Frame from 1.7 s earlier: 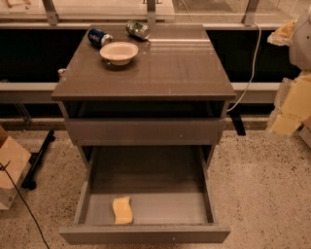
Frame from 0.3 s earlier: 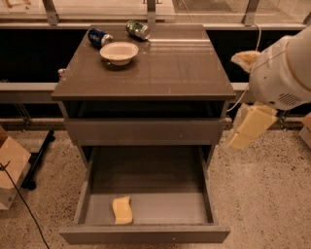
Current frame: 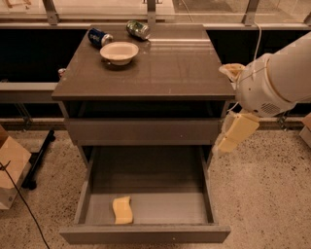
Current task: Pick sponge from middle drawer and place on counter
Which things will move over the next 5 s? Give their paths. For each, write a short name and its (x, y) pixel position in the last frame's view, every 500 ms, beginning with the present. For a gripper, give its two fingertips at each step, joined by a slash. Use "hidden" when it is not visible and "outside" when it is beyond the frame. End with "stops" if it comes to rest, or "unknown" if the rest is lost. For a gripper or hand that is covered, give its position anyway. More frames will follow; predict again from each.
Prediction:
robot gripper with yellow fingers: (220, 69)/(216, 153) (216, 71)/(212, 154) (202, 84)/(199, 164) (185, 103)/(183, 177) (172, 121)/(169, 189) (170, 135)/(163, 195) (163, 140)/(155, 196) (154, 146)/(146, 197) (145, 155)/(138, 201) (137, 161)/(131, 205) (130, 167)/(126, 211)

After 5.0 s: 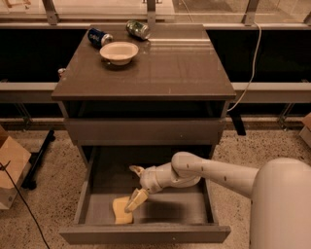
robot gripper with yellow fingers: (130, 167)/(126, 211) (124, 174)/(121, 218) (121, 179)/(117, 223) (121, 181)/(116, 224) (121, 182)/(116, 225) (118, 186)/(115, 225) (114, 189)/(112, 217) (111, 181)/(106, 210) (114, 168)/(103, 210) (119, 164)/(104, 210) (123, 168)/(108, 212)

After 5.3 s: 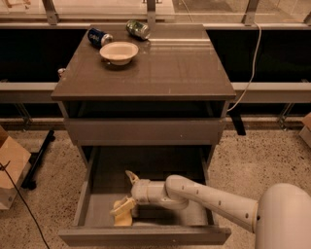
yellow sponge: (122, 213) (123, 212) (123, 212) (121, 208) (116, 201) (114, 198) (116, 194) (120, 188) (127, 168) (132, 153) (135, 147)
robot gripper with yellow fingers: (126, 171)/(111, 213) (128, 176)/(113, 214) (130, 181)/(114, 215) (121, 188)/(113, 209) (111, 185)/(110, 196) (108, 181)/(108, 191) (109, 177)/(109, 187) (111, 169)/(112, 180) (116, 147)/(117, 159) (121, 131)/(121, 142) (124, 124)/(123, 135)

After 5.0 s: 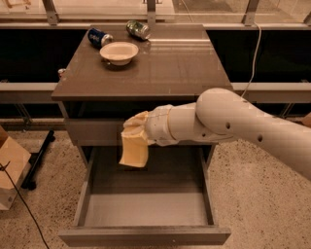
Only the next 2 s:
yellow sponge: (135, 147) (147, 118) (158, 92) (168, 75) (175, 67)
robot gripper with yellow fingers: (124, 124)/(123, 135) (139, 95)/(138, 104) (152, 70)/(150, 77) (164, 53)/(162, 60) (173, 46)/(170, 53)

